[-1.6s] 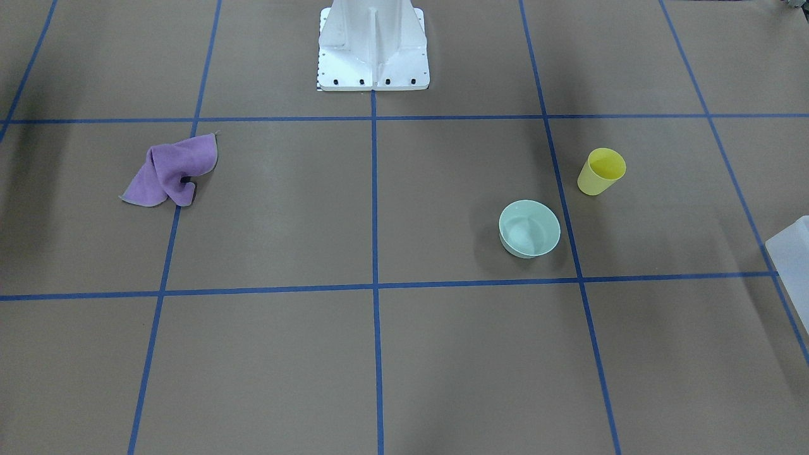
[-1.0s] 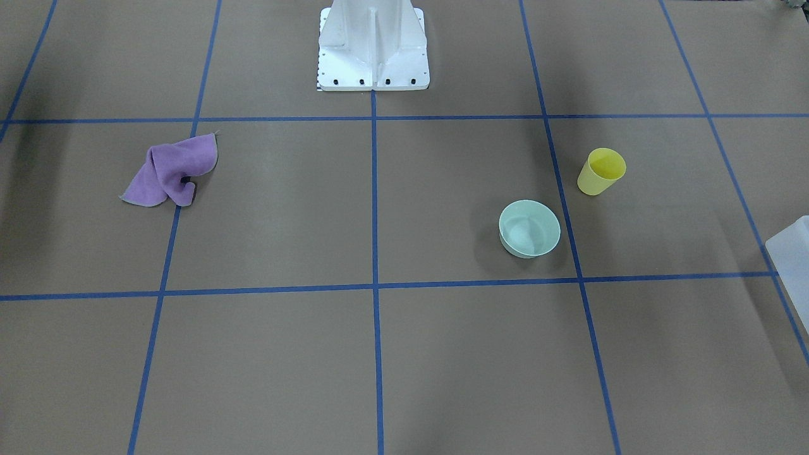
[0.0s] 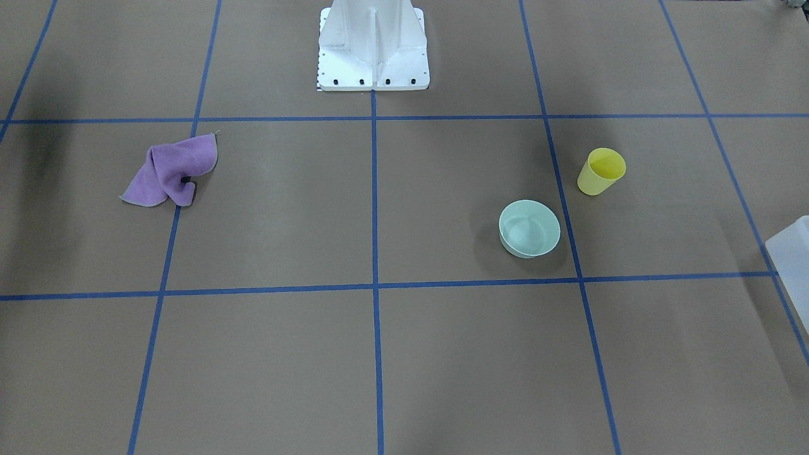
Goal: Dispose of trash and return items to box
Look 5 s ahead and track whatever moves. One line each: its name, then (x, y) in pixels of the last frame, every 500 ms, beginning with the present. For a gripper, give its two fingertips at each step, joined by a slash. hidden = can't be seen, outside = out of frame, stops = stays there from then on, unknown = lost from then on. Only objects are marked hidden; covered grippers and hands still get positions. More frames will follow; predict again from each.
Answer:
yellow cup: (600, 171) (600, 171) (600, 171) (600, 171) (600, 171) (625, 174) (678, 182) (745, 195) hidden hidden hidden
left gripper: outside outside (49, 211)/(0, 225) (72, 211)/(18, 225) (94, 211)/(37, 226) (106, 211)/(47, 226) stops
right gripper: outside outside (738, 159)/(787, 176) (691, 164)/(729, 177) (645, 169)/(670, 178) (645, 175)/(661, 181) (702, 182)/(713, 186) (748, 187)/(755, 191) outside outside outside

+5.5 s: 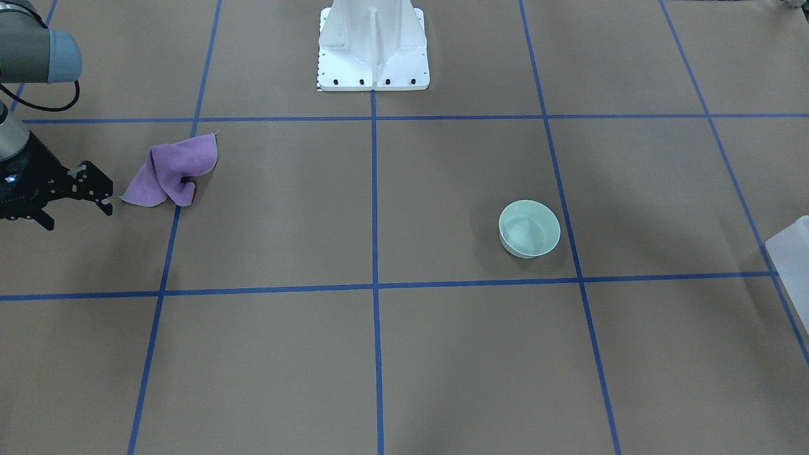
mint green bowl: (530, 229) (530, 229) (530, 229) (530, 229) (531, 230) (532, 232) (533, 233) (599, 241) (687, 251) (758, 259) hidden
right gripper: outside outside outside (786, 255)/(808, 268) (722, 251)/(740, 261) (648, 245)/(661, 252) (574, 240)/(581, 244) (622, 246)/(629, 249) (713, 255)/(719, 259) (786, 263)/(793, 267) outside

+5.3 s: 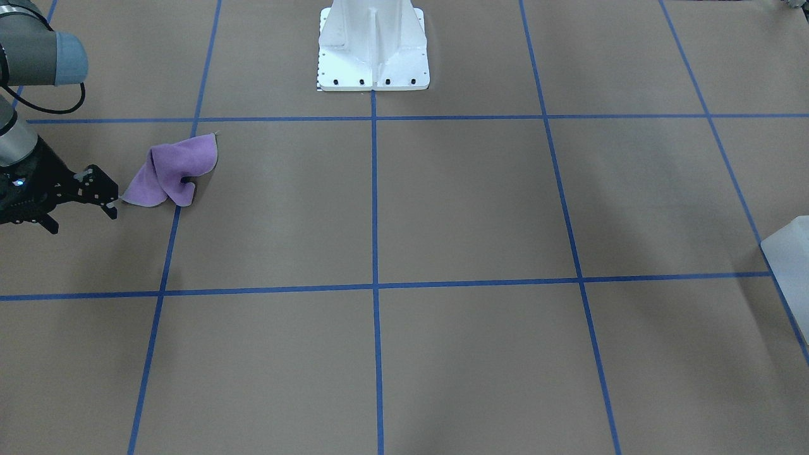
left gripper: (115, 217)/(56, 233) (116, 217)/(56, 233) (117, 218)/(57, 233) (118, 218)/(59, 233) (119, 218)/(60, 233) (131, 216)/(71, 228) (154, 211)/(95, 219) (178, 206)/(118, 210) (180, 188)/(122, 189) (169, 162)/(112, 161) (164, 158)/(126, 157)

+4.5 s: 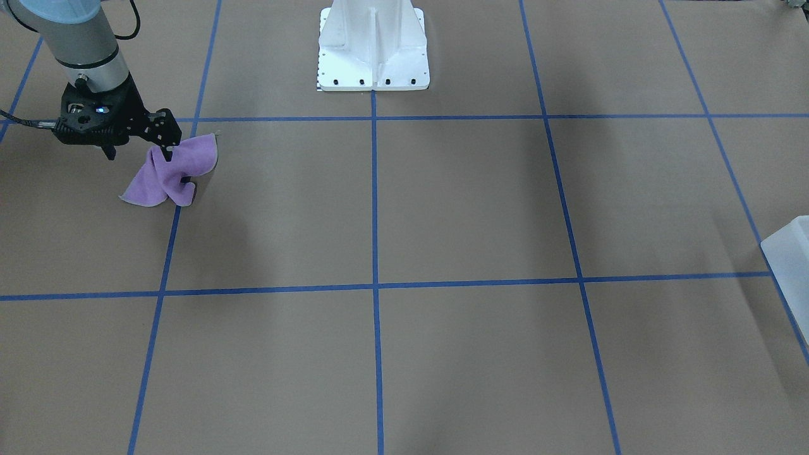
purple cloth: (172, 171) (172, 171) (172, 171) (171, 170) (171, 170) (144, 167) (85, 162) (25, 157) hidden hidden hidden
left gripper: (168, 159)/(111, 158) (164, 158)/(128, 157) (159, 157)/(145, 156) (156, 156)/(149, 155) (154, 155)/(148, 154) (153, 154)/(148, 153) outside outside outside outside outside

